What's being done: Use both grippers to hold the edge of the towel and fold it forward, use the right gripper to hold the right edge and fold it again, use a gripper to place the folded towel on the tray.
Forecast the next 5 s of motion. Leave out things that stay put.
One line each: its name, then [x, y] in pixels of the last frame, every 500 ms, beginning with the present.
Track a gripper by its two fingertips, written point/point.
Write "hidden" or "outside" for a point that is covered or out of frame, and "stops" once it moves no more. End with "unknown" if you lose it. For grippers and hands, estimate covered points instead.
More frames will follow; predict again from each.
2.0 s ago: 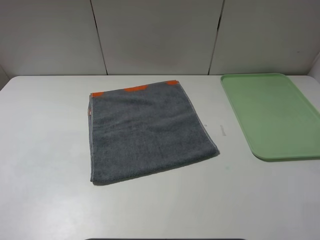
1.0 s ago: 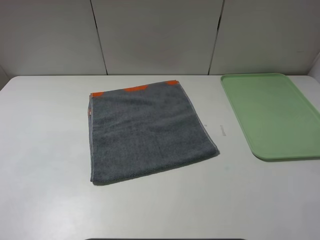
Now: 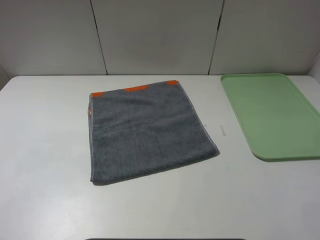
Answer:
left gripper: outside outside outside [52, 151]/[32, 103] [58, 182]/[54, 132] [46, 190]/[43, 145] [43, 193]/[41, 149] [45, 194]/[42, 150] [63, 193]/[59, 153] [94, 191]/[89, 159] [107, 193]/[99, 164]
right gripper: outside outside outside [206, 75]/[221, 52] [183, 122]/[193, 99] [192, 140]/[197, 116] [203, 154]/[201, 130] [212, 167]/[204, 142] [213, 168]/[204, 143] [215, 166]/[206, 142] [214, 170]/[204, 145]

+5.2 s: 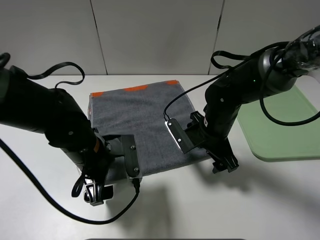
gray towel with orange pattern: [147, 130] [147, 130] [146, 131] [145, 131] [145, 131] [143, 132] [139, 134] [140, 134] [144, 136] [146, 139] [144, 142]
left gripper: [111, 193]/[102, 165] [114, 193]/[107, 168] [112, 186]/[108, 175] [110, 180]/[108, 177] [108, 179]/[107, 176] [101, 177]/[100, 174] [91, 174]/[90, 171] [87, 171]/[87, 168] [86, 168]/[86, 165] [86, 168]/[85, 165] [81, 161]/[81, 157]
right gripper: [214, 172]/[204, 146] [213, 171]/[204, 147] [207, 163]/[203, 151] [202, 156]/[200, 152] [200, 155]/[199, 152] [198, 156]/[197, 153] [194, 157]/[194, 154] [198, 154]/[198, 151] [205, 154]/[205, 151] [211, 156]/[211, 152] [212, 149]/[211, 146]

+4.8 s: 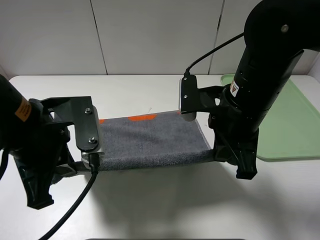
gray towel with orange pattern: [145, 142] [143, 142] [141, 143] [146, 140] [145, 137] [140, 132] [139, 130] [142, 136] stops
left gripper: [83, 169]/[82, 165] [78, 149]/[78, 145] [78, 138]/[78, 134] [89, 125]/[89, 122] [91, 120]/[91, 116] [87, 111]/[87, 108] [87, 110]/[88, 104] [90, 115]/[90, 100] [81, 105]/[81, 88] [43, 95]/[25, 78] outside
right gripper: [214, 157]/[214, 154] [208, 138]/[208, 134] [197, 125]/[196, 122] [198, 115]/[197, 111] [194, 110]/[193, 106] [187, 104]/[187, 100] [187, 102]/[190, 98] [192, 107]/[202, 102] [190, 116]/[200, 106] [180, 118]/[204, 100] [170, 119]/[198, 100]

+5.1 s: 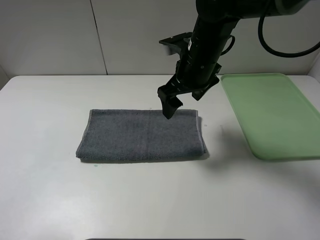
gray towel with orange pattern: [142, 136] [142, 136] [142, 136] [142, 136] [142, 136] [142, 136] [142, 136] [144, 136] [147, 136] [156, 134] [179, 123]
right gripper: [168, 119]/[197, 100] [166, 118]/[195, 99] [163, 119]/[193, 102] [158, 124]/[191, 114] [167, 125]/[199, 119] [176, 129]/[208, 123] [182, 135]/[212, 129] [181, 135]/[203, 131] [186, 133]/[191, 131] [195, 125]/[199, 123] [212, 99]/[215, 97]

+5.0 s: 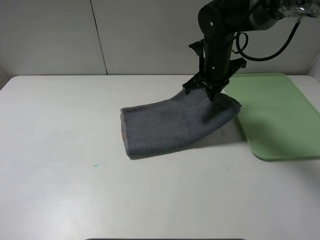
gray towel with orange pattern: [178, 124] [191, 119] [186, 120] [177, 123] [170, 125] [169, 125] [168, 123] stops
right gripper: [211, 100]/[214, 98] [222, 93]/[225, 90] [206, 97]/[209, 95] [183, 105]/[187, 102] [167, 111]/[171, 109] [153, 117]/[168, 110] [145, 121]/[176, 108] [161, 119]/[190, 106] [177, 116]/[203, 104] [177, 124]/[201, 111] [178, 124]/[193, 116]

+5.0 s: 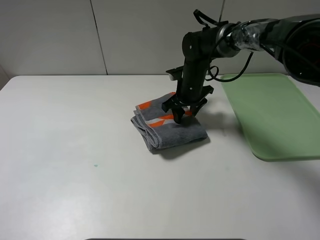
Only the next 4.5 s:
gray towel with orange pattern: [169, 122] [173, 119] [185, 113] [209, 105] [234, 97] [249, 95] [262, 94] [267, 96] stops
right gripper: [178, 124]/[193, 116] [184, 118]/[192, 113] [197, 110]/[200, 108] [220, 101]/[224, 98] [244, 91]/[248, 89] [257, 89]/[266, 86] [268, 89]/[284, 85] [270, 89]/[297, 84] [270, 73]/[306, 69] [268, 62]/[309, 58]

